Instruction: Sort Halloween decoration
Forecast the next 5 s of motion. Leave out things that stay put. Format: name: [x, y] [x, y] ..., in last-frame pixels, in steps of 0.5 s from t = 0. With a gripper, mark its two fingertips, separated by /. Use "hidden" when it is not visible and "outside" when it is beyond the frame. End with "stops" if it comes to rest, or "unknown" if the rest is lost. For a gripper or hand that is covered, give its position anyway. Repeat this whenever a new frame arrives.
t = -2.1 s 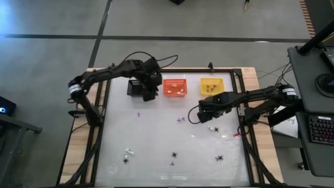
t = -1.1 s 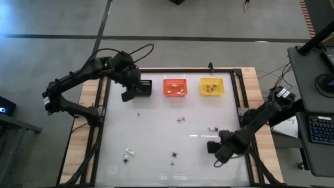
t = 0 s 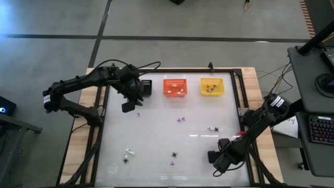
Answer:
robot's left gripper: [143, 101]/[142, 105] [144, 101]/[143, 105] [144, 101]/[143, 105] [143, 98]/[142, 102] [141, 97]/[140, 101] [139, 98]/[139, 102] [139, 98]/[138, 102] [139, 98]/[138, 102] [139, 98]/[138, 102] [139, 97]/[138, 101] [136, 92]/[136, 96]
robot's right gripper: [221, 160]/[225, 160] [221, 160]/[226, 159] [223, 160]/[223, 160] [222, 162]/[222, 162] [213, 158]/[213, 158] [221, 164]/[223, 164] [220, 162]/[224, 161] [220, 163]/[224, 161] [221, 165]/[224, 164] [222, 167]/[223, 167] [211, 162]/[211, 162]

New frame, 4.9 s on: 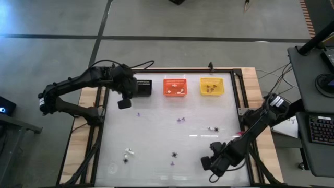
robot's left gripper: [137, 92]/[136, 96] [135, 87]/[136, 91] [132, 81]/[133, 85] [132, 79]/[133, 83] [132, 79]/[133, 82] [132, 79]/[133, 82] [131, 79]/[133, 83] [131, 80]/[132, 83] [130, 80]/[132, 84] [128, 86]/[130, 89] [129, 102]/[131, 106]
robot's right gripper: [214, 165]/[214, 165] [196, 141]/[196, 141] [179, 115]/[179, 115] [167, 92]/[167, 92] [159, 83]/[159, 83] [149, 84]/[149, 84] [146, 86]/[146, 86] [146, 87]/[146, 86] [148, 87]/[150, 86] [171, 97]/[172, 95] [173, 110]/[174, 107]

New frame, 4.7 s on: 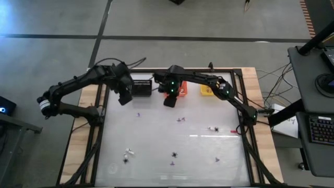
white toy ghost: [128, 150] [128, 150] [128, 150] [128, 150] [128, 150] [128, 150] [128, 150] [128, 150] [129, 149] [129, 145] [138, 128]
robot's left gripper: [128, 93]/[129, 96] [130, 107]/[131, 111] [128, 117]/[128, 121] [124, 134]/[123, 138] [123, 145]/[123, 149] [125, 147]/[124, 151] [127, 149]/[127, 153] [126, 148]/[126, 151] [126, 149]/[126, 149] [127, 146]/[127, 146] [138, 131]/[138, 131]
robot's right gripper: [172, 103]/[173, 100] [173, 112]/[174, 109] [173, 121]/[174, 118] [174, 133]/[176, 129] [175, 137]/[177, 134] [176, 142]/[178, 138] [176, 142]/[178, 139] [178, 146]/[179, 142] [177, 143]/[179, 140] [175, 136]/[178, 133] [176, 124]/[180, 122]

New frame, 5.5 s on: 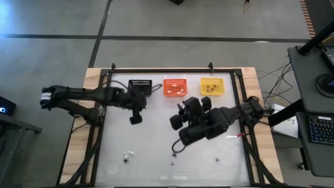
white toy ghost: [147, 107] [150, 95] [158, 89] [165, 87] [169, 89] [171, 91] stops
robot's left gripper: [146, 107]/[146, 107] [149, 95]/[149, 95] [158, 90]/[158, 90] [167, 86]/[167, 86] [168, 85]/[168, 85] [169, 87]/[169, 89] [162, 86]/[162, 89] [150, 77]/[149, 82] [137, 77]/[137, 81] [134, 80]/[134, 84] [133, 83]/[133, 88]
robot's right gripper: [179, 104]/[183, 102] [182, 84]/[186, 82] [185, 72]/[189, 70] [190, 66]/[194, 63] [191, 65]/[195, 62] [192, 64]/[195, 62] [188, 74]/[191, 71] [187, 97]/[190, 95] [195, 110]/[197, 107] [184, 115]/[186, 113] [184, 117]/[186, 115]

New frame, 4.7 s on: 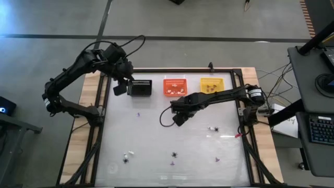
robot's left gripper: [134, 81]/[134, 85] [133, 84]/[133, 88] [133, 84]/[133, 88] [133, 84]/[133, 89] [133, 87]/[133, 91] [134, 86]/[133, 91] [133, 86]/[133, 91] [133, 86]/[133, 91] [133, 87]/[133, 91] stops
robot's right gripper: [184, 116]/[187, 114] [182, 118]/[185, 117] [182, 117]/[185, 116] [182, 118]/[184, 117] [182, 122]/[184, 122] [183, 122]/[183, 122] [188, 115]/[188, 115] [202, 94]/[202, 94] [208, 86]/[208, 86] stops

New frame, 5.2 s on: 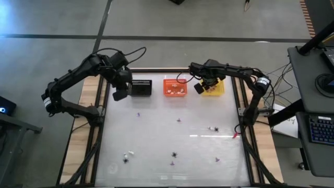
robot's left gripper: [128, 90]/[129, 94] [123, 95]/[123, 99] [124, 96]/[125, 100] [125, 96]/[125, 100] [125, 96]/[126, 100] [126, 95]/[127, 99] stops
robot's right gripper: [209, 87]/[211, 86] [204, 91]/[207, 90] [204, 112]/[206, 110] [211, 127]/[212, 124] [210, 130]/[212, 128] [211, 130]/[212, 129] [210, 130]/[210, 130] [206, 127]/[206, 127] [213, 126]/[213, 126] [213, 125]/[214, 124] [208, 128]/[211, 125]

